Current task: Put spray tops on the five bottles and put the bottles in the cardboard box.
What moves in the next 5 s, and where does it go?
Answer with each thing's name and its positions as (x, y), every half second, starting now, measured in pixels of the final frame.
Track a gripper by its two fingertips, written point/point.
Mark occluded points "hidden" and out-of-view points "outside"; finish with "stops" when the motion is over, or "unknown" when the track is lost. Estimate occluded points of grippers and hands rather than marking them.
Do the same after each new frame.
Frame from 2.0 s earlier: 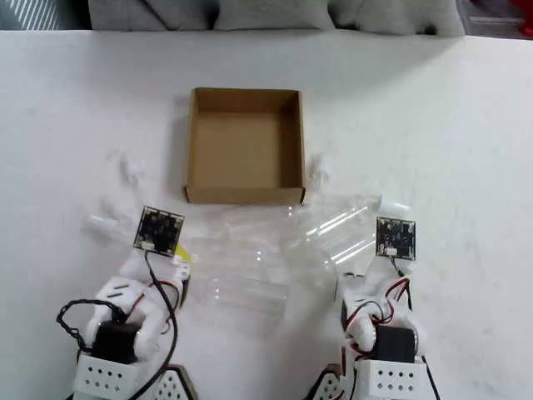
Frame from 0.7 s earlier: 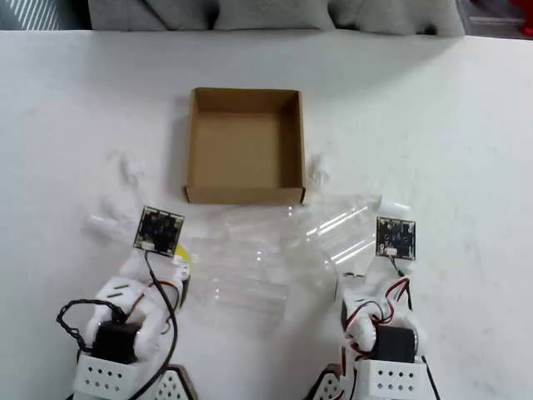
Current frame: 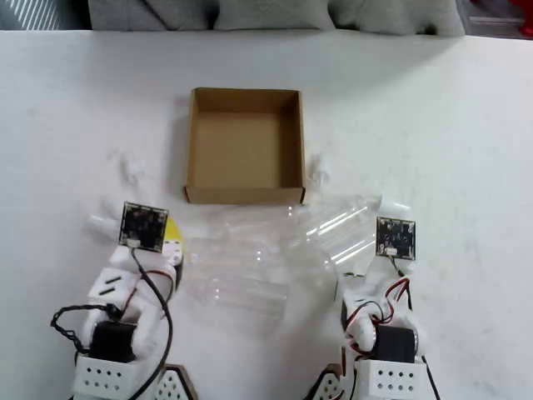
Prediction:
clear plastic bottle: (231, 256) (231, 256) hidden hidden hidden hidden hidden (231, 256) (229, 252) (224, 244) (219, 235)
left gripper: (160, 214)/(168, 216) (152, 218)/(162, 220) (174, 238)/(180, 251) (197, 257)/(199, 282) (213, 266)/(213, 298) (220, 259)/(220, 293) (234, 249)/(234, 289) (241, 241)/(242, 286) (235, 235)/(243, 281) (225, 223)/(246, 260) (214, 211)/(248, 240)

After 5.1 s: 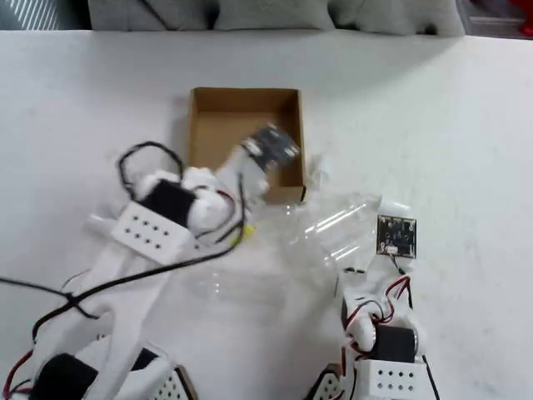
clear plastic bottle: (218, 233) (137, 223) (117, 221) (123, 220) (131, 216) (133, 215) (133, 215) (137, 214) (171, 204) (206, 196) (217, 203)
white spray top: (320, 175) (320, 175) (320, 175) (320, 175) (320, 175) (320, 175) (320, 175) hidden hidden (353, 110) (297, 37)
left gripper: (212, 208)/(249, 236) (122, 209)/(170, 212) (98, 212)/(148, 209) (105, 211)/(153, 210) (112, 210)/(161, 211) (115, 209)/(164, 210) (115, 209)/(164, 210) (120, 207)/(169, 209) (157, 183)/(205, 192) (195, 161)/(242, 178) (207, 171)/(254, 189)
right gripper: (350, 268)/(361, 270) (381, 248)/(389, 251) (419, 222)/(429, 225) (372, 187)/(395, 187) (329, 156)/(359, 155) (311, 162)/(340, 162) (309, 172)/(331, 169) (322, 161)/(340, 160) (339, 133)/(360, 132) (341, 95)/(366, 92) (275, 28)/(311, 20)

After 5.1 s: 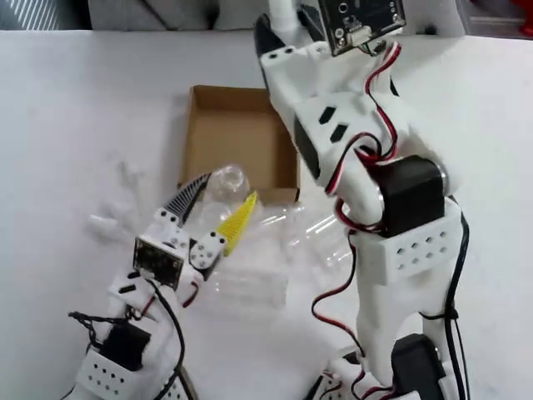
clear plastic bottle: (219, 205) (217, 200) (228, 206) (231, 209) stops
white spray top: (286, 23) (277, 29) (261, 41) (252, 63) (246, 86) (243, 111) (241, 150) (234, 163) (237, 165) (242, 165) (242, 170)
left gripper: (210, 173)/(257, 192) (197, 173)/(243, 181) (213, 178)/(258, 192) (217, 180)/(260, 196) (217, 180)/(259, 199) (217, 180)/(258, 200) (216, 180)/(258, 200) (215, 181)/(258, 200) (216, 181)/(259, 200) stops
right gripper: (261, 14)/(301, 6) (255, 17)/(291, 16) (239, 26)/(277, 23) (231, 49)/(268, 44) (225, 72)/(260, 67) (223, 99)/(257, 94) (222, 140)/(254, 135) (214, 152)/(244, 145) (218, 155)/(247, 147) (224, 155)/(254, 148) (224, 158)/(254, 151)

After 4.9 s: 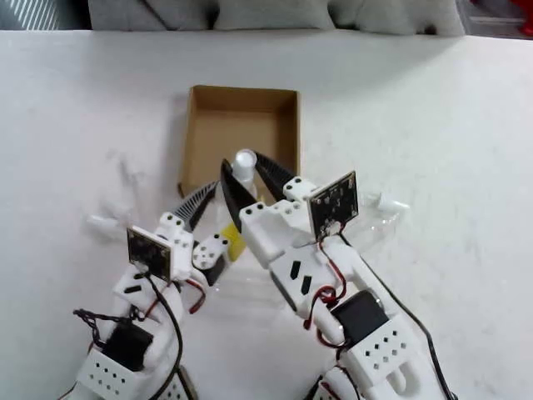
clear plastic bottle: (233, 212) (232, 212) (232, 212) (231, 210) (223, 200) (208, 175) (204, 122) (210, 90) stops
white spray top: (243, 171) (238, 166) (237, 165) (237, 167) (224, 158) (192, 148) (192, 87) (210, 50) (218, 55) (213, 55) (211, 57)
left gripper: (218, 181)/(263, 198) (216, 182)/(261, 198) (216, 182)/(260, 199) (215, 180)/(260, 196) (204, 174)/(251, 186) (177, 150)/(229, 161) (177, 97)/(232, 105) (192, 71)/(236, 75) (201, 76)/(239, 80) (196, 76)/(233, 78) (195, 76)/(231, 78)
right gripper: (225, 159)/(255, 152) (220, 155)/(250, 148) (219, 159)/(250, 148) (235, 167)/(272, 146) (294, 161)/(314, 152) (324, 184)/(336, 183) (335, 198)/(346, 198) (334, 200)/(346, 201) stops

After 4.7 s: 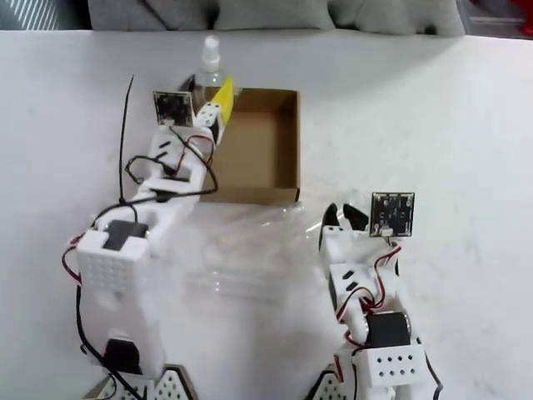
clear plastic bottle: (212, 90) (213, 95) (215, 98) (216, 100) stops
white spray top: (211, 54) (212, 59) (213, 63) (215, 67) stops
left gripper: (194, 74)/(231, 76) (196, 78)/(232, 80) (195, 81)/(237, 84) (194, 85)/(242, 88) (181, 95)/(220, 97) (166, 107)/(191, 108) (150, 119)/(162, 119) (92, 179)/(102, 178) (57, 217)/(68, 215) (45, 232)/(56, 230) (32, 247)/(44, 245)
right gripper: (334, 203)/(345, 204) (334, 204)/(345, 204) (334, 204)/(345, 204) (334, 204)/(345, 204) (334, 205)/(345, 205) (333, 205)/(345, 205) (333, 206)/(345, 206) (338, 210)/(349, 210) (317, 231)/(329, 223) (278, 263)/(291, 242) (240, 294)/(254, 261)

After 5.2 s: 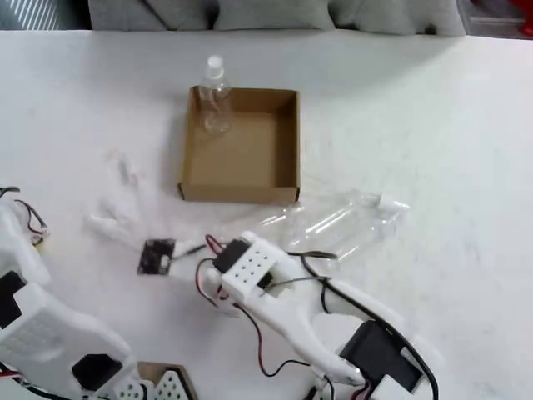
clear plastic bottle: (236, 286) (207, 286) (178, 285) (153, 285) (143, 283) (130, 282) (131, 283) (133, 284) (120, 281) (101, 247) (47, 241)
left gripper: (27, 252)/(39, 251) (17, 252)/(29, 249) (8, 252)/(18, 247) (5, 251)/(17, 245) (33, 252)/(57, 245) (73, 259)/(100, 255) (86, 264)/(123, 261) (99, 269)/(147, 267) (101, 267)/(148, 265) (88, 237)/(135, 234) (36, 239)/(78, 226)
right gripper: (225, 307)/(239, 268) (194, 306)/(211, 268) (163, 305)/(182, 267) (136, 302)/(160, 262) (144, 274)/(177, 236) (215, 218)/(257, 198) (233, 214)/(275, 196) (250, 210)/(293, 193) (282, 202)/(324, 192) (327, 206)/(367, 204) (344, 209)/(384, 209)

